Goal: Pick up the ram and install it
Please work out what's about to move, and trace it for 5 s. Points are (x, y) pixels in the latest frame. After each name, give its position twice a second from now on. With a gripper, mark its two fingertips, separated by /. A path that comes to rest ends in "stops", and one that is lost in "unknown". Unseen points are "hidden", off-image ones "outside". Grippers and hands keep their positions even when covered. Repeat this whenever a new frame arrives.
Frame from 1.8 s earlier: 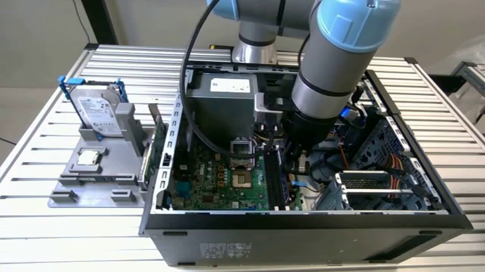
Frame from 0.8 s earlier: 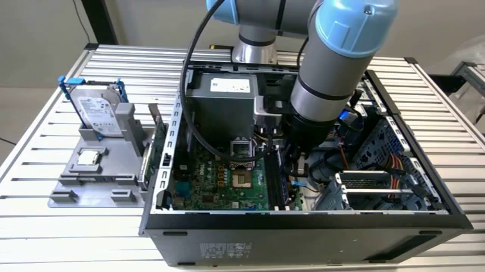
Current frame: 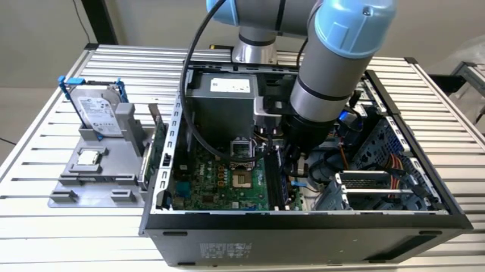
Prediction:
gripper: (284, 173)/(284, 173) (284, 174)/(284, 174) (284, 174)/(284, 174) (285, 172)/(285, 172) (286, 169)/(286, 169) (287, 167)/(287, 167) (287, 165)/(287, 165) (288, 163)/(288, 163) (289, 161)/(289, 161) (290, 159)/(290, 159) (290, 157)/(290, 157)

